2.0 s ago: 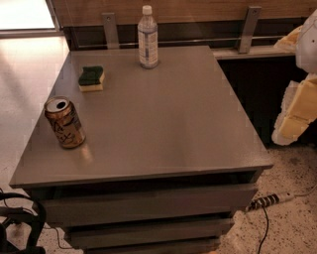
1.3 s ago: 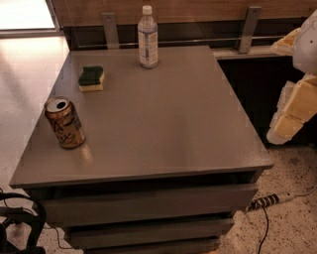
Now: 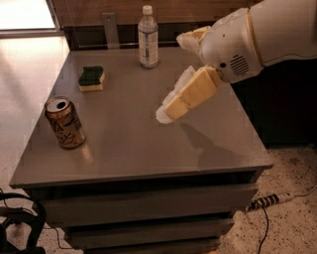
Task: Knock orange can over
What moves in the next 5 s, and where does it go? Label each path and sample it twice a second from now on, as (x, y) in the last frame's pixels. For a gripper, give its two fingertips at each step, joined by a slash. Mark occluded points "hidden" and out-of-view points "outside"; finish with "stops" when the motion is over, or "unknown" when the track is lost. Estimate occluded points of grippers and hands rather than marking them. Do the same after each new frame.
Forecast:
robot gripper: (161, 118)/(179, 39) (144, 115)/(164, 38) (136, 113)/(155, 44) (121, 118)/(139, 56) (105, 126)/(125, 65) (89, 135)/(112, 72) (74, 144)/(98, 80) (64, 147)/(90, 83) (53, 151)/(78, 86) (49, 143)/(72, 92) (46, 136)/(65, 98)

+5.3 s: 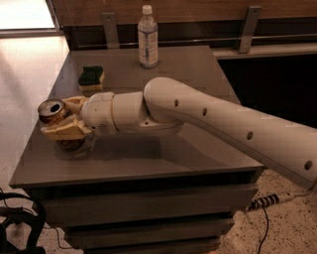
orange soda can: (61, 124) (65, 122) (75, 119) (87, 115) (93, 113) (92, 114) (83, 120) (80, 123) (79, 125) stops
robot gripper: (44, 130)/(60, 102) (48, 129)/(64, 100) (58, 126)/(72, 98) (69, 124)/(81, 96) (75, 125)/(86, 96) (75, 127)/(86, 99) (68, 135)/(78, 106) (66, 139)/(76, 110) (65, 141)/(75, 112) stops

